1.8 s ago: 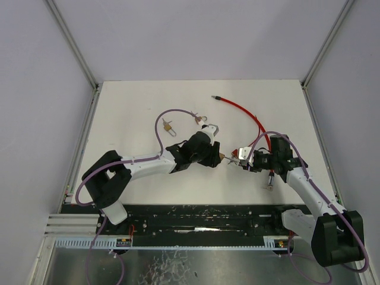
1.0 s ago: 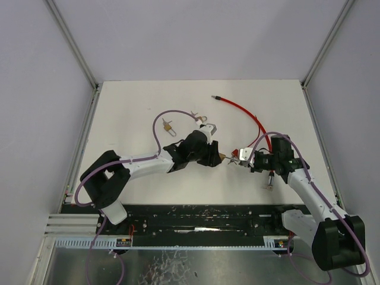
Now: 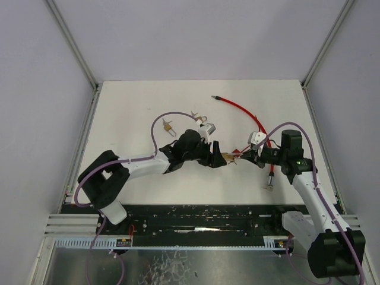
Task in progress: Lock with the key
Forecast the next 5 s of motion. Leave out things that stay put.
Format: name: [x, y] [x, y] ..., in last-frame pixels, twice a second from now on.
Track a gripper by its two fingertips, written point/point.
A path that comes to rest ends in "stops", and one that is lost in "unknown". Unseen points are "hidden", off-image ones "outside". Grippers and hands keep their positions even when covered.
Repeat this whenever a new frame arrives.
large brass padlock: [230, 156] [230, 155] [231, 154] [232, 150] [232, 153] [232, 154] [233, 155] [234, 156] [236, 160] [235, 164] [233, 166]
robot's left gripper: [217, 159]/[226, 162] [214, 151]/[223, 157] [203, 140]/[213, 160] [211, 139]/[214, 157] [223, 144]/[223, 163] [227, 146]/[227, 159] [231, 152]/[231, 161] [230, 155]/[230, 158] [231, 159]/[232, 162] [230, 164]/[230, 167] [227, 166]/[227, 169]
robot's right gripper: [241, 155]/[241, 155] [242, 154]/[242, 154] [245, 153]/[245, 153] [249, 147]/[249, 147] [248, 148]/[248, 148] [248, 149]/[248, 149] [248, 149]/[248, 149] [248, 150]/[248, 150] [250, 155]/[250, 155] [249, 161]/[249, 161] [246, 163]/[246, 163]

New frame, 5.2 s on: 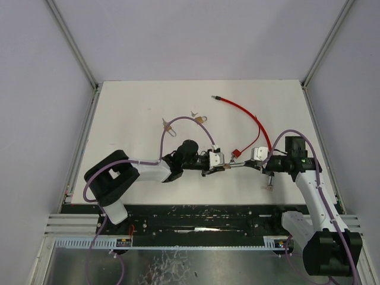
robot's right gripper: [244, 163]/[244, 163] [245, 164]/[245, 162] [248, 166]/[254, 145] [246, 169]/[252, 147] [247, 167]/[250, 151] [247, 163]/[248, 158] [246, 160]/[246, 160] [245, 162]/[245, 162] [243, 163]/[243, 163] [241, 165]/[241, 165] [241, 167]/[241, 167]

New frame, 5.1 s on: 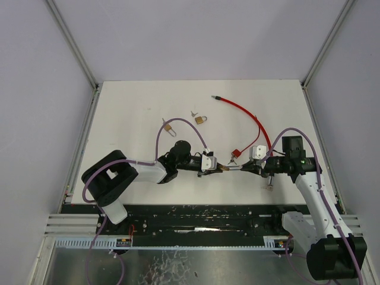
large brass padlock: [230, 168] [230, 168] [230, 168] [230, 167] [230, 168] [232, 172] [236, 177] stops
robot's left gripper: [224, 168]/[224, 171] [224, 168]/[224, 171] [225, 167]/[225, 170] [224, 167]/[224, 170] [224, 168]/[223, 171] [226, 171]/[225, 174] [230, 179]/[230, 182] [233, 180]/[233, 183] stops
robot's right gripper: [241, 167]/[241, 167] [241, 167]/[241, 167] [242, 166]/[242, 166] [241, 167]/[241, 167] [240, 168]/[240, 168] [243, 171]/[243, 171] [246, 175]/[246, 175] [249, 175]/[249, 175] [248, 175]/[248, 175] [247, 176]/[247, 176] [245, 178]/[245, 178]

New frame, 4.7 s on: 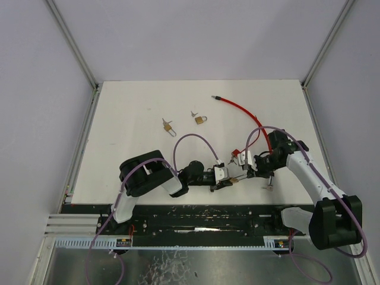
large brass padlock: [237, 179] [237, 179] [236, 178] [234, 172] [234, 169] [236, 167] [237, 166] [238, 166] [238, 164] [239, 163] [239, 166]
silver keys on a ring: hidden hidden hidden [220, 175] [222, 173] [225, 172] [225, 171] [225, 170] [226, 169] [226, 169] [226, 173]
robot's left gripper: [233, 180]/[233, 183] [233, 180]/[233, 183] [235, 179]/[237, 188] [229, 167]/[235, 184] [218, 160]/[228, 173] [218, 165]/[225, 173] [220, 168]/[226, 175] [223, 167]/[228, 173] stops
robot's right gripper: [246, 176]/[246, 176] [245, 178]/[245, 178] [243, 171]/[243, 171] [244, 166]/[244, 166] [246, 165]/[246, 165] [248, 162]/[248, 162] stops

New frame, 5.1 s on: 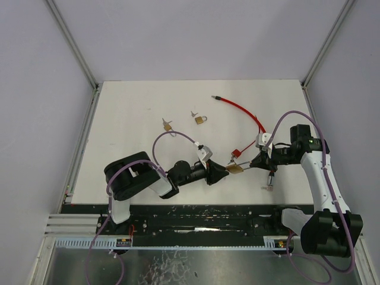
large brass padlock: [239, 167] [239, 168] [239, 168] [241, 168] [244, 166] [247, 165] [254, 158] [252, 156] [250, 154] stops
silver keys on a ring: [226, 174] [226, 175] [226, 176] [227, 176] [230, 175] [230, 175] [228, 176] [220, 153] [212, 128] [212, 120] [221, 123]
robot's left gripper: [226, 167]/[228, 170] [227, 170]/[228, 172] [228, 170]/[229, 171] [229, 170]/[230, 170] [230, 169]/[230, 169] [230, 170]/[230, 171] [227, 172]/[227, 173] [216, 156]/[216, 157] [210, 125]/[210, 125] [210, 114]/[210, 114] [219, 115]/[220, 115]
robot's right gripper: [250, 164]/[250, 164] [250, 164]/[250, 164] [250, 165]/[250, 165] [253, 162]/[253, 162] [257, 160]/[257, 160] [259, 160]/[259, 160] [265, 155]/[265, 155] [262, 153]/[262, 153] [262, 152]/[262, 152] stops

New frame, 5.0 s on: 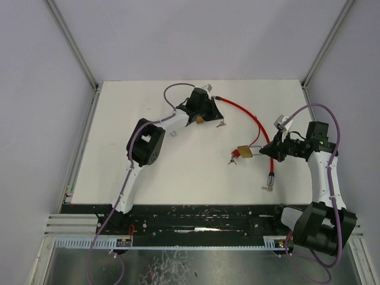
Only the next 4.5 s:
large brass padlock: [249, 151] [248, 148] [244, 143] [231, 125] [228, 124] stops
robot's left gripper: [219, 115]/[220, 115] [212, 121]/[214, 120] [191, 108]/[209, 117] [185, 111]/[204, 120] [187, 111]/[206, 121] [188, 110]/[207, 120] [185, 113]/[205, 124] [195, 117]/[210, 129] [202, 125]/[213, 135] [219, 143]/[231, 154]
robot's right gripper: [261, 149]/[261, 149] [260, 149]/[260, 149] [254, 141]/[254, 141] [239, 121]/[239, 121] [233, 120]/[235, 120] [239, 123]/[246, 123] [247, 126]/[256, 116] [254, 139]/[265, 124] [257, 142]/[268, 128] [258, 142]/[270, 129]

